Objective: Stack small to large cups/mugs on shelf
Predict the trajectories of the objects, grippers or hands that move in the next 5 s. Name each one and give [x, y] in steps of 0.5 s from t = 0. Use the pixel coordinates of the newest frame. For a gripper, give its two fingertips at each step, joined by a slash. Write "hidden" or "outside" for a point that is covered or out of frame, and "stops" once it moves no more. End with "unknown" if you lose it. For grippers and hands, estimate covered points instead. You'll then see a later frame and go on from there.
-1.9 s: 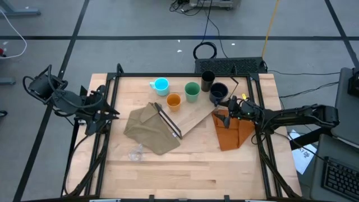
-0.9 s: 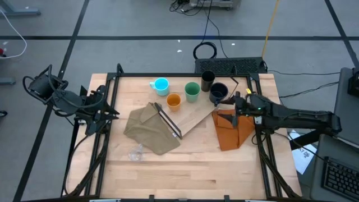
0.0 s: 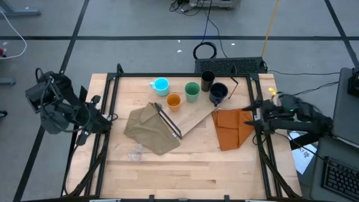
robot's left gripper: [113, 125]/[112, 129] [113, 128]/[112, 132] [114, 124]/[114, 128] [118, 91]/[120, 95] [122, 80]/[124, 84] [110, 86]/[112, 88] [124, 92]/[126, 95] [137, 88]/[138, 91] [151, 85]/[152, 87] [151, 78]/[154, 86] [154, 81]/[155, 90]
robot's right gripper: [246, 122]/[244, 110] [233, 116]/[232, 104] [227, 119]/[226, 107] [225, 119]/[224, 108] [224, 120]/[223, 109] [224, 120]/[222, 110] [224, 120]/[222, 110] [224, 120]/[222, 110] [223, 121]/[222, 111] stops

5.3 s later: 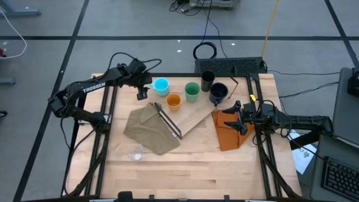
light blue mug: [160, 86] [160, 86] [160, 86] [160, 86] [160, 86] [161, 85] [160, 82] [157, 79] [154, 78] [150, 77] [153, 87]
robot's left gripper: [149, 81]/[150, 88] [150, 82]/[151, 88] [152, 81]/[153, 86] [152, 79]/[153, 85] [153, 81]/[153, 86] [153, 82]/[154, 84] [153, 82]/[153, 84] [150, 79]/[150, 81] [142, 76]/[143, 78] [139, 77]/[140, 78] [142, 84]/[143, 86]

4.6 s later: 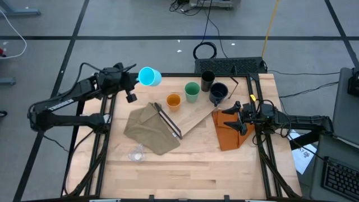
light blue mug: [149, 77] [154, 89] [162, 106] [176, 118] [181, 122] [183, 122] [191, 118] [196, 110] [199, 99] [201, 91] [202, 91]
robot's left gripper: [139, 77]/[140, 79] [144, 86]/[144, 89] [153, 101]/[153, 103] [168, 110]/[167, 112] [172, 114]/[172, 116] [176, 113]/[175, 115] [183, 107]/[182, 109] [188, 99]/[187, 101] [189, 90]/[189, 92] [191, 83]/[190, 85] [193, 84]/[193, 86]
robot's right gripper: [223, 123]/[221, 113] [223, 123]/[221, 113] [224, 122]/[222, 111] [225, 120]/[223, 107] [215, 119]/[213, 106] [215, 120]/[213, 107] [215, 120]/[213, 106] [216, 118]/[214, 104] [212, 109]/[214, 95] [212, 104]/[215, 89] [209, 100]/[213, 86]

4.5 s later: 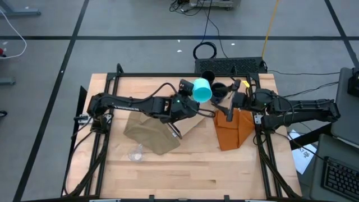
light blue mug: [201, 91] [202, 91] [203, 91] [203, 91] [203, 92] [203, 93] [203, 93] [203, 91] [202, 94] [204, 93] [208, 98]
robot's left gripper: [191, 83]/[190, 85] [193, 84]/[193, 86] [194, 86]/[194, 87] [195, 86]/[194, 88] [195, 86]/[194, 87] [195, 85]/[194, 87] [195, 83]/[194, 86] [192, 80]/[192, 83] [188, 77]/[188, 80] [174, 68]/[175, 72] [124, 71]/[130, 77]
robot's right gripper: [212, 104]/[215, 89] [209, 100]/[213, 86] [206, 94]/[211, 81] [204, 92]/[208, 82] [206, 87]/[206, 86] [206, 86]/[207, 86] [207, 85]/[207, 85] [209, 84]/[209, 84] [208, 85]/[208, 85] [210, 85]/[210, 85] [217, 88]/[217, 88]

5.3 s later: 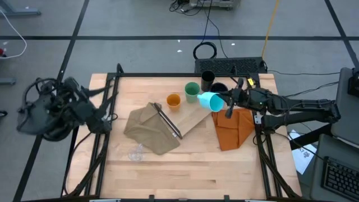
light blue mug: [211, 102] [208, 104] [205, 106] [203, 108] [202, 110] [200, 109] [200, 109] [199, 107] stops
robot's left gripper: [113, 84]/[118, 91] [111, 95]/[115, 102] stops
robot's right gripper: [216, 92]/[216, 92] [210, 95]/[210, 95] [208, 98]/[208, 98] [204, 100]/[204, 100] [203, 101]/[203, 101] [201, 101]/[201, 101] stops

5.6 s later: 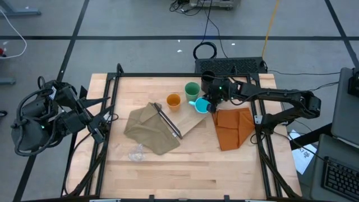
robot's left gripper: [110, 97]/[114, 104] [110, 97]/[114, 104] [110, 97]/[114, 104] [110, 97]/[114, 104] [111, 98]/[115, 104] [109, 103]/[112, 110] [113, 113]/[115, 120] [128, 127]/[128, 133] [123, 132]/[124, 137] [126, 130]/[127, 135] [133, 130]/[134, 134]
robot's right gripper: [201, 98]/[202, 96] [202, 98]/[202, 97] [201, 99]/[202, 96] [202, 96]/[204, 92] [213, 100]/[213, 95] [234, 112]/[234, 107] [228, 117]/[227, 112] [226, 117]/[225, 113] stops

